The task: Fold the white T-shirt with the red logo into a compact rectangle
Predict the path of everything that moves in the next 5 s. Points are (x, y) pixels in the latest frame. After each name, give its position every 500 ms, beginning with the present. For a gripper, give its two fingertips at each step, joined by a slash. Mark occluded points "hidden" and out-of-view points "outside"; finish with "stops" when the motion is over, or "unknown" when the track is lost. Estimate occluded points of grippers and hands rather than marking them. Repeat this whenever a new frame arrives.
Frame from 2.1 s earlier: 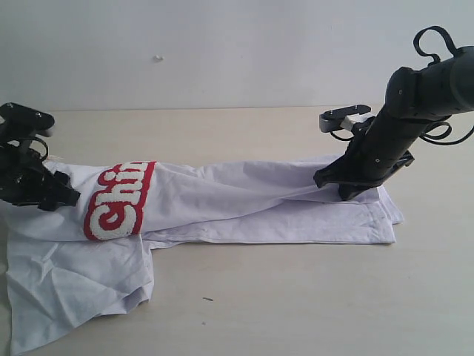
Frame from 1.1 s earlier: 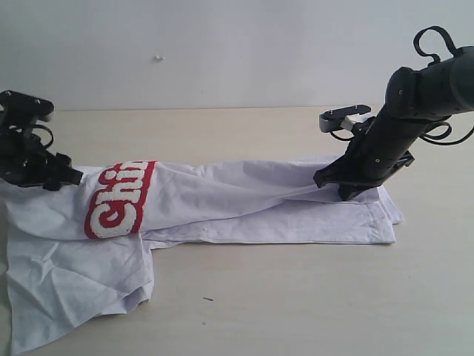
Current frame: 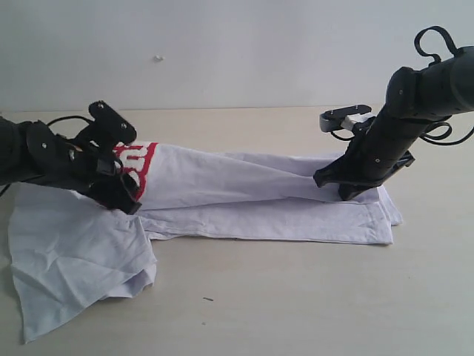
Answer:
white T-shirt with red logo: (168, 220) (171, 220) (174, 219) (176, 219) (176, 219) (176, 219) (177, 216) (177, 212) (178, 214) (179, 217) (179, 221)
robot's left gripper: (112, 173)/(137, 196) (104, 149)/(131, 170) (109, 175)/(134, 195) (109, 180)/(135, 200) (93, 135)/(124, 154) (90, 129)/(122, 148) (88, 122)/(120, 141) (84, 108)/(116, 130) (89, 127)/(119, 149) (101, 238)/(118, 264) (76, 308)/(78, 315)
robot's right gripper: (345, 204)/(345, 204) (345, 198)/(346, 198) (350, 162)/(355, 160) (373, 118)/(381, 116) (375, 170)/(401, 170) (362, 159)/(385, 158) (370, 154)/(371, 154) (355, 102)/(369, 101) (346, 147)/(346, 147) (364, 171)/(364, 171) (363, 178)/(363, 178)

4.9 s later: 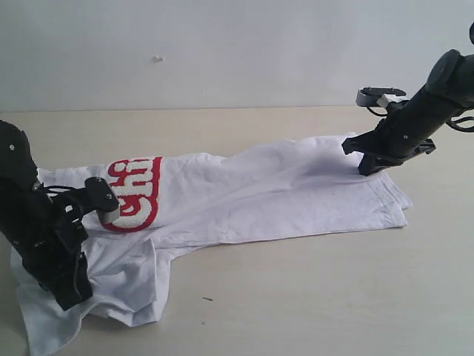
white T-shirt with red logo: (179, 220) (180, 225) (180, 229) (184, 229) (193, 224) (202, 218) (207, 215) stops
robot's left gripper: (82, 297)/(85, 304) (65, 285)/(81, 323) (98, 315)/outside (102, 319)/outside (98, 342)/(97, 349) (106, 220)/(104, 226) (159, 167)/(140, 195) (143, 186)/(143, 187) (102, 211)/(103, 212) (104, 180)/(104, 180) (118, 147)/(118, 147)
robot's right gripper: (363, 175)/(363, 175) (369, 182)/(369, 182) (366, 181)/(366, 181) (363, 179)/(363, 179) (363, 179)/(363, 179) (362, 178)/(362, 178) (362, 175)/(363, 175) (363, 174)/(363, 174) (362, 173)/(362, 173) (362, 172)/(362, 172) (368, 142)/(368, 142)

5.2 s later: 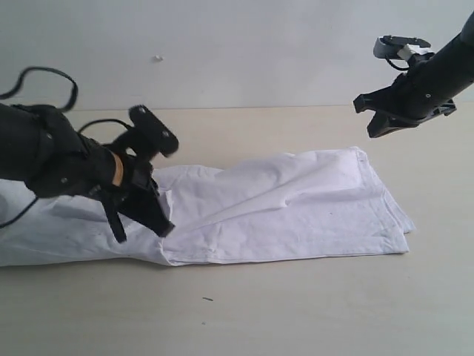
white T-shirt with red logo: (207, 213) (207, 212) (207, 212) (207, 212) (207, 212) (207, 212) (247, 208) (295, 202) (305, 208) stops
robot's left gripper: (151, 195)/(151, 196) (174, 218)/(174, 219) (8, 170)/(34, 178) outside/(15, 191) (0, 213)/(32, 200) (30, 218)/(34, 216) (91, 138)/(95, 136) (309, 122)/(314, 122) (241, 120)/(284, 137) (175, 110)/(217, 125) (167, 107)/(208, 121)
robot's right gripper: (369, 133)/(369, 133) (364, 153)/(365, 153) (356, 153)/(356, 153) (352, 151)/(353, 151) (353, 149)/(353, 149) (353, 149)/(353, 149) (351, 143)/(352, 143) (367, 64)/(375, 66) (362, 116)/(382, 121) (367, 179)/(393, 188) (346, 178)/(349, 180)

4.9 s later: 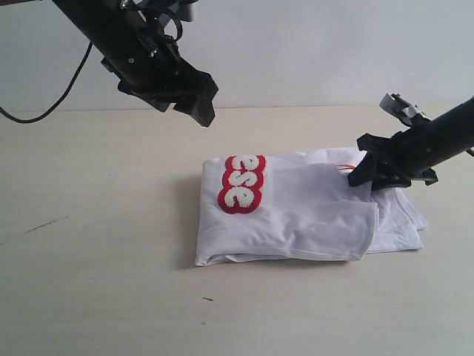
white T-shirt with red logo: (304, 208) (309, 199) (353, 178) (357, 185) (354, 185) (358, 182) (379, 177) (388, 175) (351, 181) (300, 189) (244, 214)
robot's left gripper: (169, 108)/(210, 122) (166, 106)/(207, 120) (171, 130)/(210, 146) (174, 139)/(212, 156) (172, 149)/(210, 165) (172, 146)/(210, 163) (172, 145)/(210, 162) (171, 145)/(201, 161) (174, 156)/(174, 156) (168, 143)/(168, 143) (157, 164)/(157, 164)
robot's right gripper: (345, 182)/(358, 188) (360, 121)/(361, 121) (426, 119)/(431, 118) (431, 135)/(461, 133) (400, 192)/(437, 200) (381, 163)/(387, 163) (461, 148)/outside (433, 134)/(441, 134) (357, 173)/(358, 173) (270, 192)/(271, 192) (224, 187)/(224, 187)

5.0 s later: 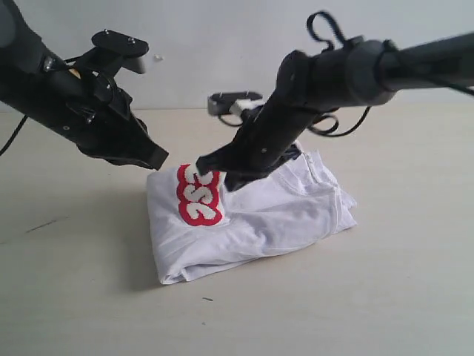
white T-shirt with red logo: (244, 214) (245, 213) (209, 212) (206, 218) stops
robot's left gripper: (157, 164)/(157, 164) (196, 242)/(197, 242) (130, 235)/(130, 235) (126, 248)/(126, 248) (126, 155)/(126, 155) (54, 27)/(55, 27) outside outside outside outside outside
robot's right gripper: (224, 187)/(224, 187) (309, 167)/(309, 167) (310, 179)/(310, 179) (302, 176)/(302, 176) (306, 129)/(306, 128) (355, 46)/(356, 46) outside outside outside outside outside

